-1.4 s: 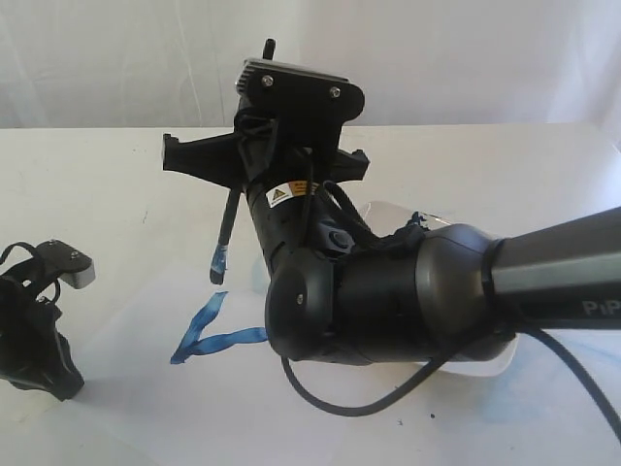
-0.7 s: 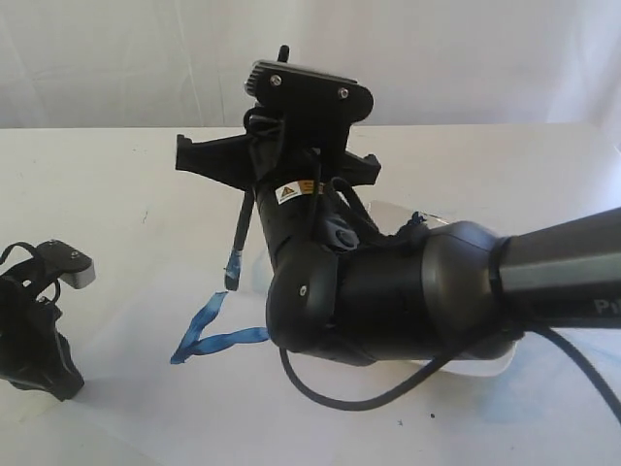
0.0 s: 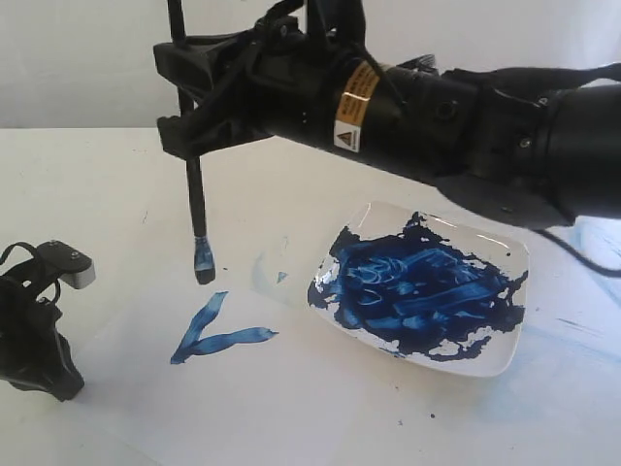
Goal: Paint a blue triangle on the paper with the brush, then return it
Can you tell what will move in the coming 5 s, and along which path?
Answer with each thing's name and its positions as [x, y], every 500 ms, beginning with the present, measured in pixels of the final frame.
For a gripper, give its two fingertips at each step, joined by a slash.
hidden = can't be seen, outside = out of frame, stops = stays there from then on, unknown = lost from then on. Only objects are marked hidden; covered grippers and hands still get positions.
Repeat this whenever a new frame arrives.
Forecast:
black-handled paintbrush: [190, 134] [206, 141] [222, 148] [233, 157] [235, 168] [238, 177] [243, 182] [247, 186] [250, 191] [255, 189] [266, 207]
robot's right gripper: [161, 53]/[173, 48] [205, 100]/[214, 96] [218, 105]/[227, 102] [221, 114]/[229, 110] [223, 123]/[232, 119] [222, 131]/[230, 127] [228, 138]/[236, 133] [228, 149]/[236, 143] [232, 155]/[240, 150] [238, 150]/[245, 144] [248, 175]/[255, 168]

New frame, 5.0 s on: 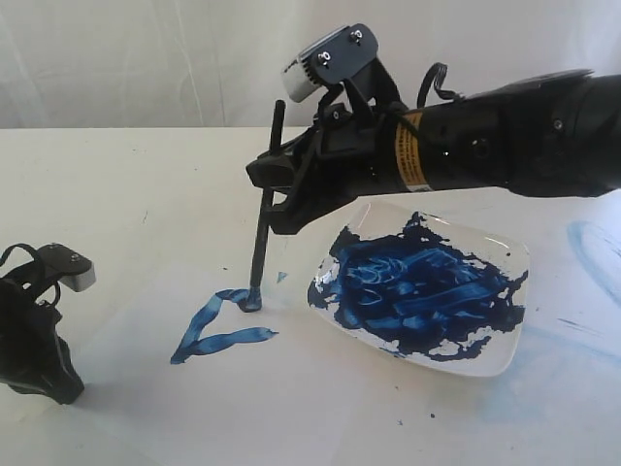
black-handled paintbrush: [266, 207] [268, 205] [271, 204] [274, 203] [275, 203] [276, 202] [277, 202] [276, 204] [275, 206] [273, 199] [271, 166]
robot's right gripper: [248, 175]/[255, 168] [257, 180]/[264, 173] [257, 181]/[265, 174] [257, 165]/[265, 159] [264, 160]/[273, 153] [256, 174]/[264, 167] [261, 162]/[269, 156] [261, 164]/[269, 157] [259, 168]/[267, 162] [257, 162]/[266, 156] [269, 151]/[278, 145]

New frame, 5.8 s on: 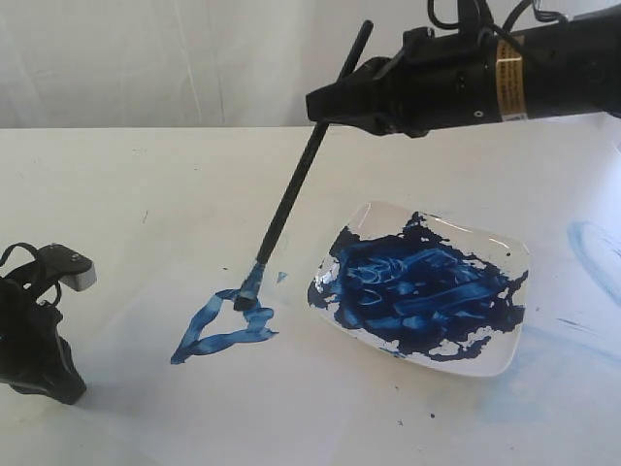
black-handled paintbrush: [305, 165] [288, 188] [298, 196] [304, 198] [310, 200] [315, 164] [321, 128] [412, 140] [470, 165] [466, 207] [471, 224]
robot's left gripper: [76, 396]/[78, 398] [76, 396]/[78, 398] [76, 396]/[78, 398] [76, 396]/[78, 398] [76, 396]/[78, 398] [76, 396]/[78, 398] [83, 384]/[85, 385] [74, 281]/[76, 282] [1, 216]/[5, 218] [2, 209]/[6, 210] [2, 209]/[6, 210]
robot's right gripper: [306, 107]/[313, 106] [294, 128]/[300, 128] [301, 139]/[307, 138] [303, 151]/[309, 150] [311, 145]/[318, 144] [316, 113]/[323, 111] [330, 60]/[338, 60] [459, 9]/[466, 13] [534, 96]/[539, 103] [520, 158]/[525, 165] [526, 177]/[531, 183]

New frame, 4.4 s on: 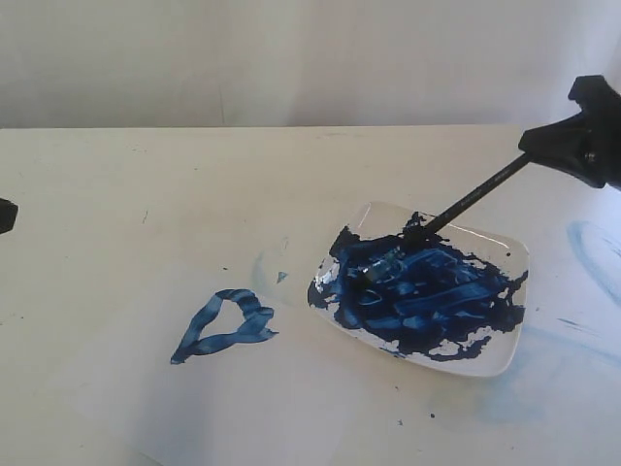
black-handled paintbrush: [465, 204] [470, 221] [476, 238] [484, 254] [497, 253] [493, 243] [485, 247] [481, 249] [477, 251] stops
robot's right gripper: [524, 142]/[528, 149] [522, 176]/[527, 182] [527, 195]/[532, 202] [540, 204]/[545, 212] [550, 206]/[555, 214] [559, 189]/[562, 197] [541, 219]/[544, 227] [539, 222]/[541, 230] [519, 209]/[532, 242] [541, 194]/[560, 228] [611, 149]/[611, 149]

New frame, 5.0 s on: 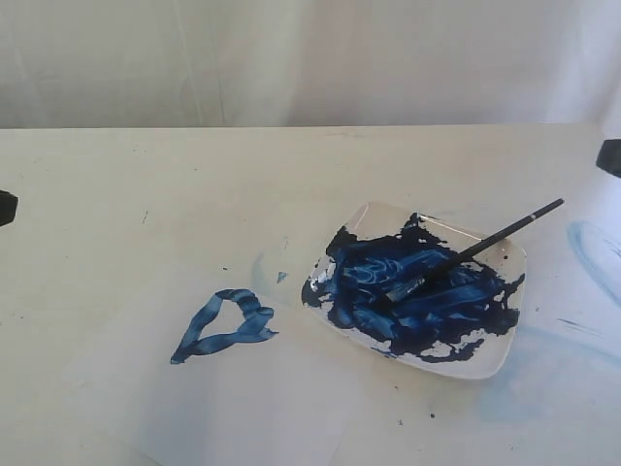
robot's left gripper: [2, 201]/[6, 202] [3, 194]/[7, 195] [1, 187]/[5, 188] stops
robot's right gripper: [611, 149]/[611, 149] outside outside [591, 149]/[591, 149] outside outside outside outside outside outside outside

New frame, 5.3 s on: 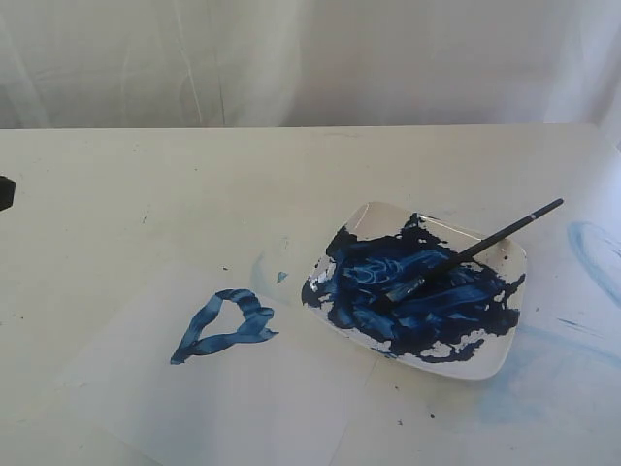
robot's left gripper: outside/[4, 186] outside/[4, 186] outside/[4, 186] outside/[4, 186] [1, 183]/[5, 184] outside outside outside outside outside outside

